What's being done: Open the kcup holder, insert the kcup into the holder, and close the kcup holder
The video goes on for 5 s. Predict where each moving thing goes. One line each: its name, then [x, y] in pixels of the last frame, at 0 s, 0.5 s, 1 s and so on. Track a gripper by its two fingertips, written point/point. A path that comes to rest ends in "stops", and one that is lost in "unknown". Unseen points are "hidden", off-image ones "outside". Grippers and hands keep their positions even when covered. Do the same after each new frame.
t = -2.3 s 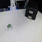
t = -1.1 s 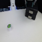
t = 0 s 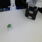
black k-cup holder drawer with silver handle: [32, 11] [32, 11] [32, 11] [32, 11] [32, 12] [31, 13] [31, 14] [31, 15] [31, 15] [30, 16] [30, 16]
robot gripper with teal fingertips: [29, 11]/[34, 12] [29, 13]/[33, 14] [29, 13]/[33, 14] [29, 13]/[33, 14] [29, 14]/[33, 15] [28, 15]/[33, 16] [28, 17]/[32, 18] [27, 18]/[32, 20] [27, 20]/[32, 21] [26, 21]/[32, 23] [25, 19]/[32, 22]

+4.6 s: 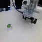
robot gripper with teal fingertips: [26, 21]/[32, 23] [25, 19]/[31, 22] [23, 17]/[29, 22] [21, 18]/[24, 24] [18, 18]/[20, 26] [15, 20]/[16, 26] [11, 22]/[11, 29] [10, 23]/[10, 30] [10, 24]/[9, 31] [10, 25]/[9, 31] [10, 25]/[9, 30]

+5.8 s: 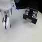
white k-cup with green lid: [10, 27] [12, 24] [14, 20] [18, 14] [23, 9] [27, 8] [30, 7] [31, 8] [30, 10] [31, 10] [31, 10]
robot gripper with teal fingertips: [10, 26]/[9, 28] [12, 21]/[12, 25] [14, 17]/[14, 21] [18, 11]/[20, 14] [22, 6]/[25, 7] [26, 5]/[29, 6] [28, 4]/[32, 5] [29, 5]/[33, 6] [29, 7]/[33, 9] [29, 8]/[33, 9] [30, 7]/[34, 8]

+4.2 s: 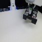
white k-cup with green lid: [30, 11] [31, 10] [31, 10] [31, 12] [31, 13] [31, 14] [31, 14] [31, 14] [31, 14] hidden hidden
robot gripper with teal fingertips: [29, 8]/[32, 9] [30, 7]/[33, 8] [30, 7]/[34, 8] [30, 10]/[33, 11] [29, 11]/[33, 12] [29, 11]/[34, 13] [28, 11]/[35, 13] [26, 13]/[34, 14] [25, 16]/[33, 19] [25, 20]/[33, 22] [27, 21]/[33, 22]

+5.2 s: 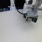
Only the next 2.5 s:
black k-cup holder drawer with silver handle: [31, 15] [31, 14] [31, 12] [31, 12] [32, 11] [32, 11]
robot gripper with teal fingertips: [27, 21]/[33, 22] [30, 19]/[35, 20] [32, 16]/[37, 16] [33, 14]/[38, 14] [34, 13]/[39, 12] [35, 12]/[40, 11]

